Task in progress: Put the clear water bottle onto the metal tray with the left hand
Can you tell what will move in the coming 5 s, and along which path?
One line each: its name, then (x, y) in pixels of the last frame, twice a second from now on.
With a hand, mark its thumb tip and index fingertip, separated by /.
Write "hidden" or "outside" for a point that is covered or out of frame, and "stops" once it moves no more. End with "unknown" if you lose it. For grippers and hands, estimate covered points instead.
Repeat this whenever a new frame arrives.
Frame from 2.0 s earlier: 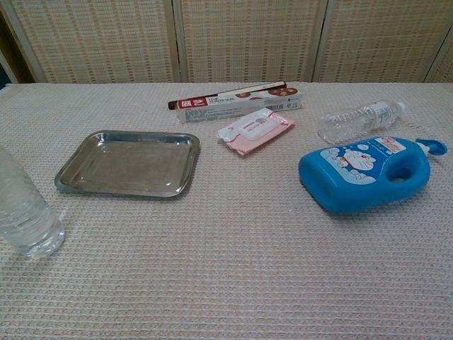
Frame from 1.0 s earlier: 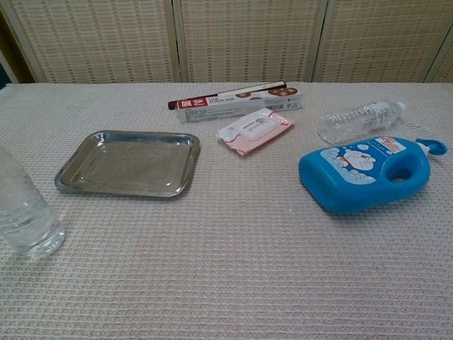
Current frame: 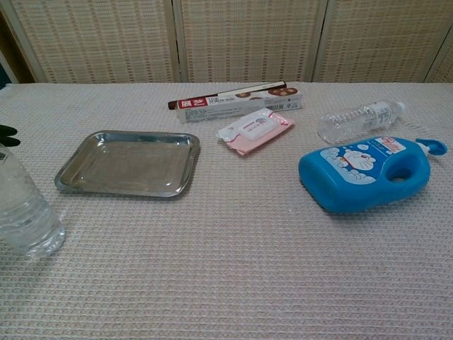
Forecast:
clear water bottle with white and green cap: (16, 198) (18, 197) (18, 198) (14, 200) hidden (13, 100) (5, 85) (4, 69) (41, 61) (26, 27) (41, 48)
left robot hand: (0, 193)/(17, 131) (3, 189)/(24, 127) (5, 190)/(27, 139) (3, 188)/(23, 158) outside outside outside outside (0, 34)/(18, 8) outside (29, 20)/(45, 0)

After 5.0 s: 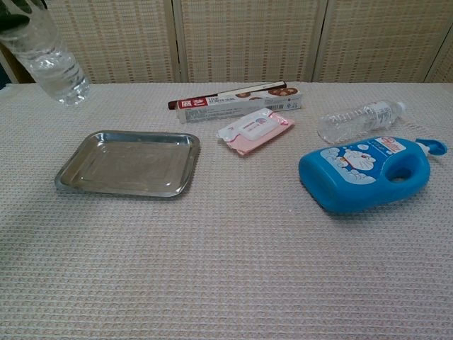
clear water bottle with white and green cap: (41, 48) (54, 66) (92, 92) (124, 116) (119, 121) (110, 117) (110, 114) (112, 112) (112, 110) (105, 109) (103, 108)
left robot hand: (29, 20)/(45, 0) (46, 43)/(64, 22) (94, 75)/(109, 60) (132, 103)/(144, 91) (130, 109)/(139, 97) (119, 110)/(132, 75) (114, 117)/(124, 74) (110, 126)/(119, 85) (105, 135)/(117, 96) (88, 138)/(103, 98) (57, 129)/(76, 87)

